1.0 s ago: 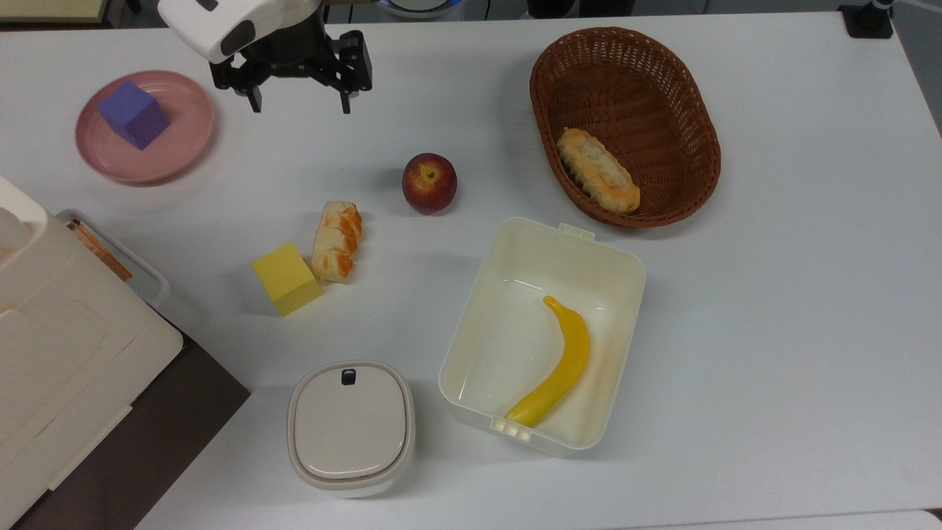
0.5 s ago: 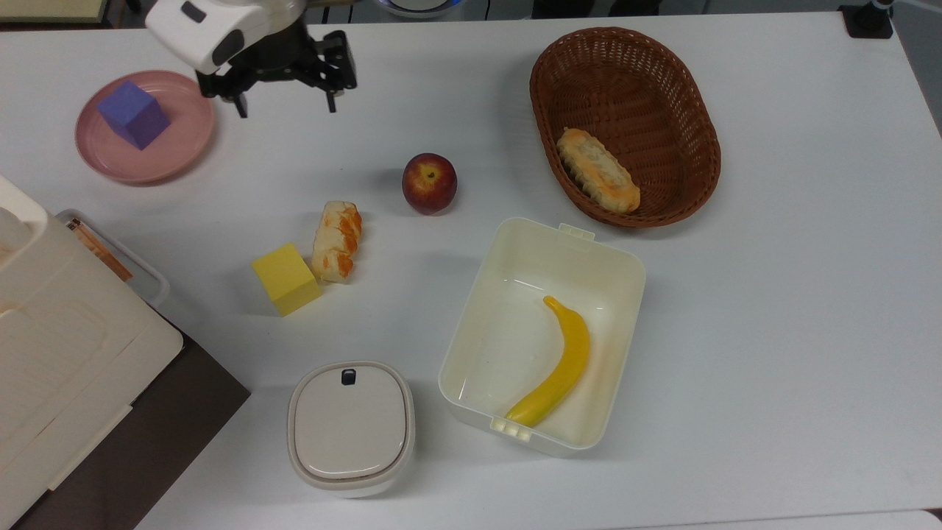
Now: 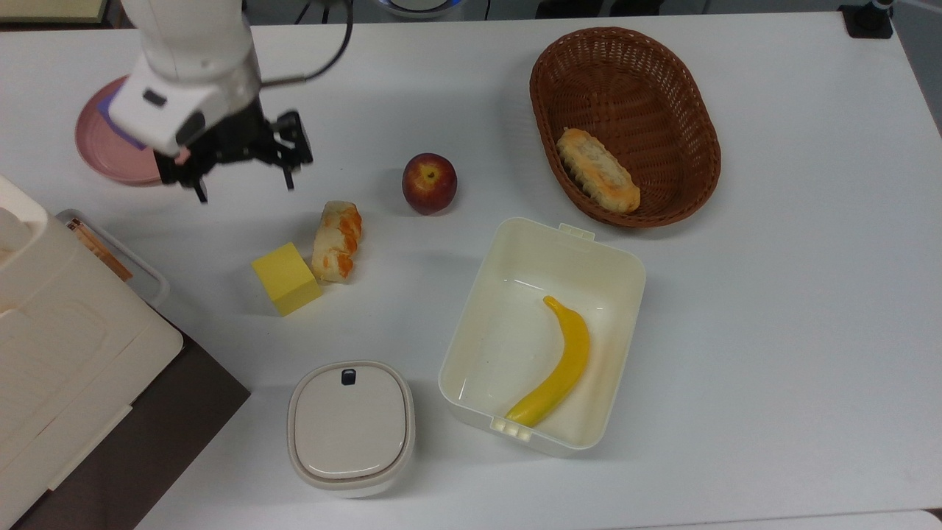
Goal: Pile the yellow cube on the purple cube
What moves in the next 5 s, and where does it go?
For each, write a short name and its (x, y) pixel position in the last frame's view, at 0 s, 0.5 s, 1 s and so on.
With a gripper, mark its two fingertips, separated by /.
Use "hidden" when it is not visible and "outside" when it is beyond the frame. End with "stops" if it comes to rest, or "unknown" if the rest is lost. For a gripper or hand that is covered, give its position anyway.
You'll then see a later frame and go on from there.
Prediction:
yellow cube: (287, 278) (287, 278) (286, 283) (293, 280) (293, 278) (293, 278) (292, 279) (280, 271) (251, 213) (164, 137) (122, 101)
black two-finger gripper: (205, 202)/(291, 188) (228, 268)/(306, 253) (238, 293)/(311, 276) (264, 292)/(283, 283) (229, 289)/(300, 274) (239, 281)/(310, 264) (253, 282)/(317, 263) (249, 270)/(304, 256) (218, 208)/(273, 199) (129, 127)/(182, 126) (84, 89)/(137, 92)

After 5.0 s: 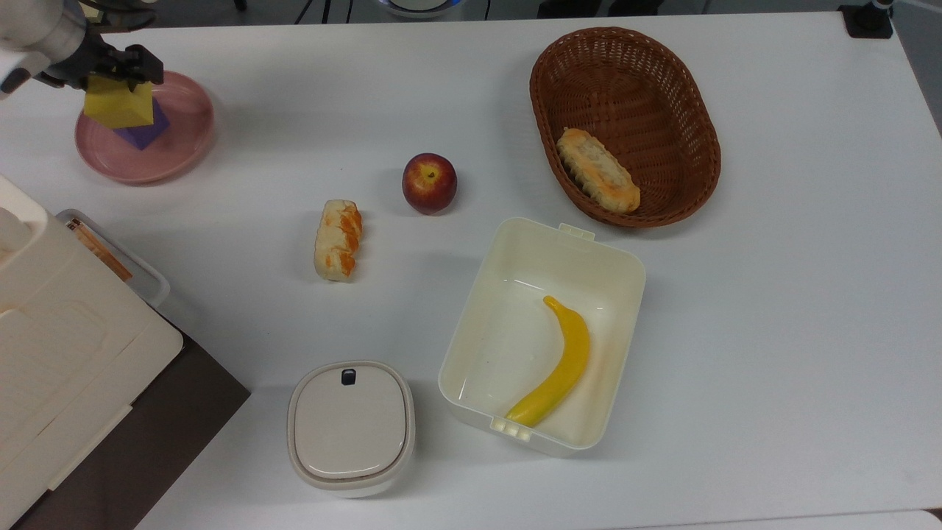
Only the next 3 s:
yellow cube: (119, 99) (106, 83) (114, 82) (120, 94) stops
black two-finger gripper: (81, 87)/(134, 90) (68, 70)/(121, 73) (79, 68)/(129, 70) (83, 83)/(136, 84) (71, 87)/(143, 85) (46, 63)/(128, 60) (112, 93)/(202, 84)

